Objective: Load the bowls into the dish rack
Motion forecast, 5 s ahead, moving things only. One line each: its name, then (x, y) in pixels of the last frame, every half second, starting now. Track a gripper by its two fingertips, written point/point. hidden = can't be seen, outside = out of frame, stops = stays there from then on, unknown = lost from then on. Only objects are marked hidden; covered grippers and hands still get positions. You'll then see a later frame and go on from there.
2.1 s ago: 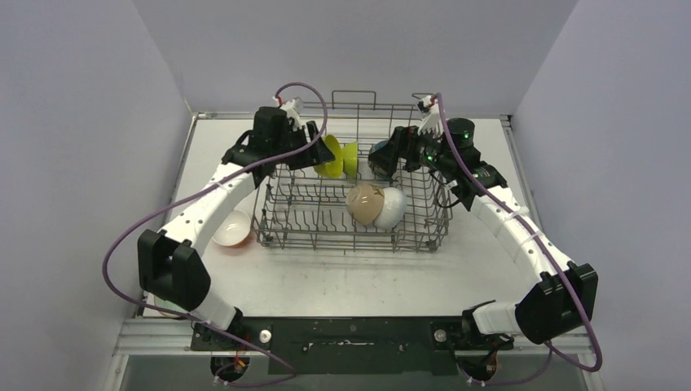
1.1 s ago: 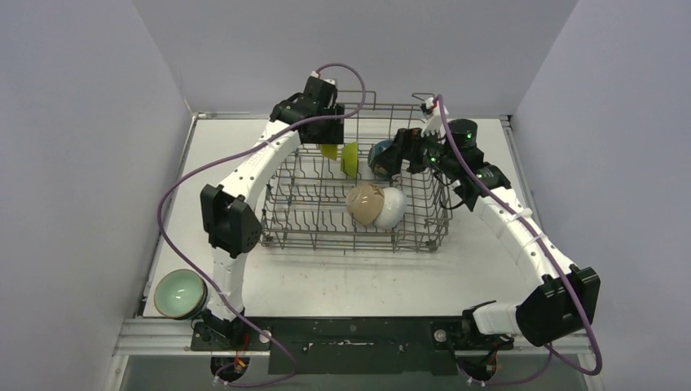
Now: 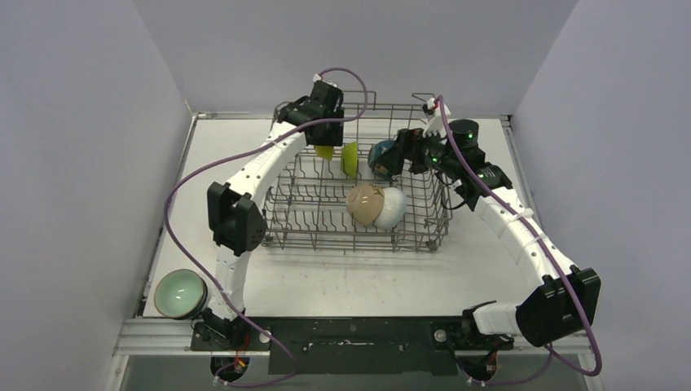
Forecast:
orange bowl with white inside: hidden hidden hidden (231, 229) (231, 229) (231, 229) (231, 229) (231, 229) (231, 229) (234, 225) (222, 202)
robot's left gripper: (316, 142)/(334, 143) (308, 138)/(326, 140) (315, 146)/(332, 148) (315, 148)/(333, 150) (311, 150)/(339, 153) (293, 136)/(326, 135) (238, 171)/(270, 162) (207, 217)/(231, 195) (218, 250)/(231, 222) (226, 243)/(230, 234) (223, 225)/(224, 223)

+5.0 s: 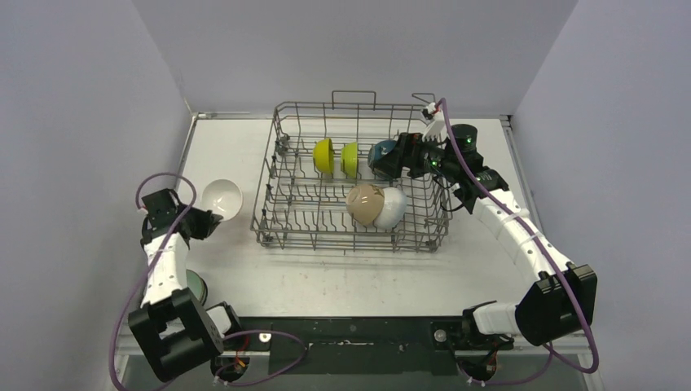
orange bowl with white inside: (221, 200) (264, 145) (329, 168) (349, 191) (353, 190) (353, 188) (353, 185) (351, 185) (348, 187) (348, 189) (338, 185)
robot's left gripper: (219, 218)/(220, 216) (242, 149)/(243, 147) (323, 176)/(325, 176) (331, 196)/(333, 195) (332, 195)/(335, 195) (312, 193)/(339, 190) (311, 192)/(323, 183) (330, 193)/(338, 188) (340, 197)/(347, 194) (340, 198)/(347, 194) (328, 195)/(338, 191)
robot's right gripper: (375, 163)/(396, 160) (375, 162)/(395, 159) (373, 166)/(394, 163) (349, 191)/(372, 183) (360, 187)/(364, 185) (361, 187)/(364, 186) (363, 180)/(366, 179) (353, 183)/(355, 183) (351, 185)/(353, 185) (345, 186)/(355, 183) (343, 186)/(362, 179)

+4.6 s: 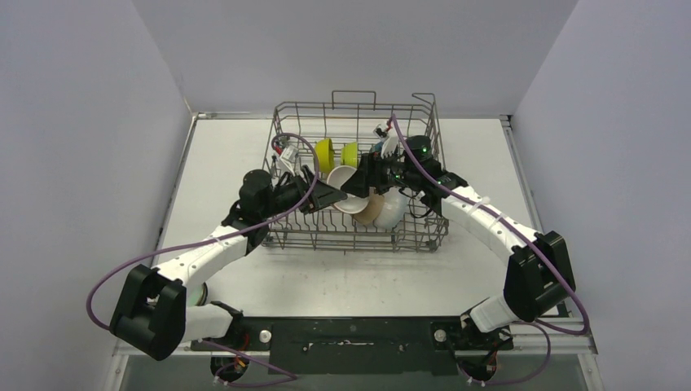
orange bowl with white inside: (348, 189) (335, 184) (314, 171) (294, 156) (292, 142) (291, 139) (292, 147) (294, 155) stops
robot's left gripper: (339, 198)/(346, 194) (325, 192)/(336, 188) (298, 180)/(316, 178) (284, 160)/(304, 160) (281, 138)/(302, 139) (280, 139)/(300, 142) (284, 148)/(304, 152) (282, 148)/(305, 152) (276, 143)/(306, 148) (267, 147)/(298, 149) (239, 183)/(271, 177)
robot's right gripper: (342, 188)/(358, 182) (345, 185)/(365, 177) (357, 175)/(378, 168) (361, 175)/(382, 168) (364, 175)/(385, 169) stops

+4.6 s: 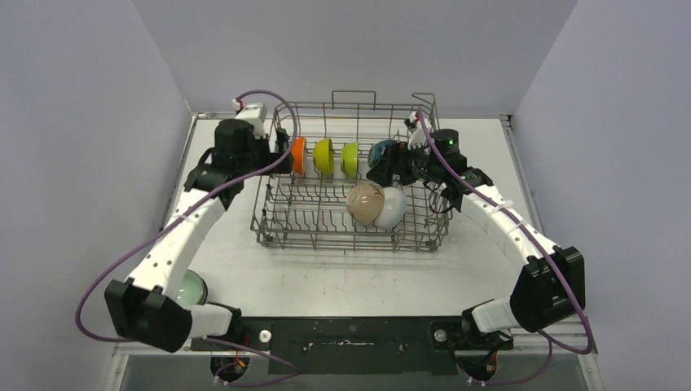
pale green bowl: (179, 294) (179, 294) (179, 294) (179, 294) (181, 292) (198, 270) (213, 263) (222, 264) (229, 265) (228, 278) (228, 281)
dark-rimmed green and patterned bowl stack: (181, 295) (181, 295) (181, 295) (181, 295) (183, 293) (199, 278) (218, 271) (225, 271) (231, 272) (230, 280) (230, 282)
robot's left gripper: (260, 158)/(293, 158) (231, 193)/(262, 181) (197, 232)/(218, 203) (186, 280)/(197, 246) (193, 293)/(201, 262) (205, 268)/(209, 248) (220, 255)/(225, 236) (237, 253)/(241, 234) (238, 262)/(243, 242) (235, 262)/(236, 256) (230, 262)/(232, 257)

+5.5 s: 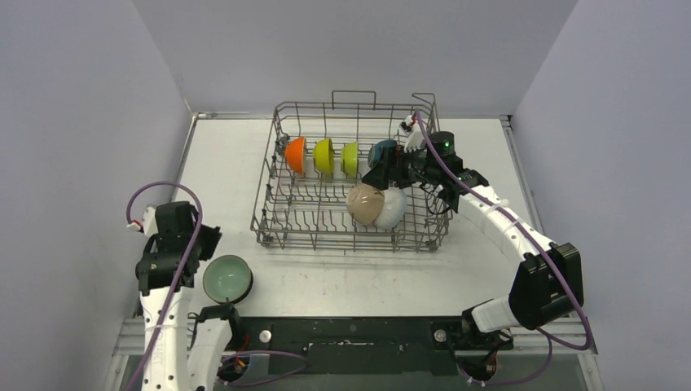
pale green bowl: (227, 279) (227, 279) (228, 281) (230, 282) (223, 258) (218, 231) (250, 182) (316, 174) (330, 176) stops
robot's left gripper: (218, 235)/(219, 233) (230, 270)/(238, 245) (237, 263)/(238, 257) (234, 261)/(235, 257) (223, 240)/(224, 237) (219, 215)/(220, 212) (245, 164)/(246, 161) (314, 155)/(315, 153) (330, 157)/(330, 154) (331, 161)/(332, 159) (331, 164)/(333, 154)
robot's right gripper: (363, 179)/(383, 175) (363, 179)/(383, 175) (363, 179)/(384, 175) (363, 179)/(384, 175) (363, 179)/(384, 174) (360, 179)/(380, 173) (353, 178)/(373, 171) (326, 188)/(347, 173) (319, 192)/(350, 172) (337, 182)/(351, 174) (348, 175)/(352, 173)

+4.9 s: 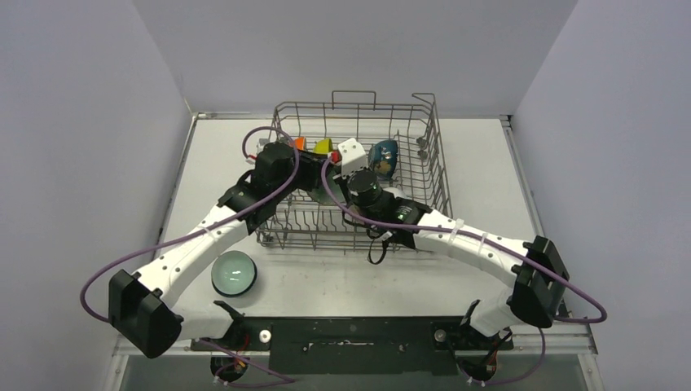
pale green bowl: (327, 181) (344, 181) (343, 176) (335, 177) (334, 177) (335, 177) (335, 178) (335, 178) (332, 181) (324, 186) (326, 190)
robot's left gripper: (331, 164)/(333, 157) (308, 151)/(316, 128) (279, 169)/(299, 164) (308, 192)/(322, 186) (319, 190)/(330, 184) (321, 184)/(332, 179) (323, 183)/(335, 180) (320, 189)/(333, 182) (318, 190)/(329, 185) (307, 197)/(322, 193) (305, 191)/(326, 191)
robot's right gripper: (346, 175)/(350, 173) (362, 173)/(365, 172) (356, 172)/(358, 171) (343, 173)/(345, 172) (342, 172)/(343, 172) (343, 171)/(345, 171) (343, 174)/(344, 173) (343, 174)/(344, 173) (339, 174)/(346, 171) (339, 175)/(354, 169) (351, 170)/(372, 164)

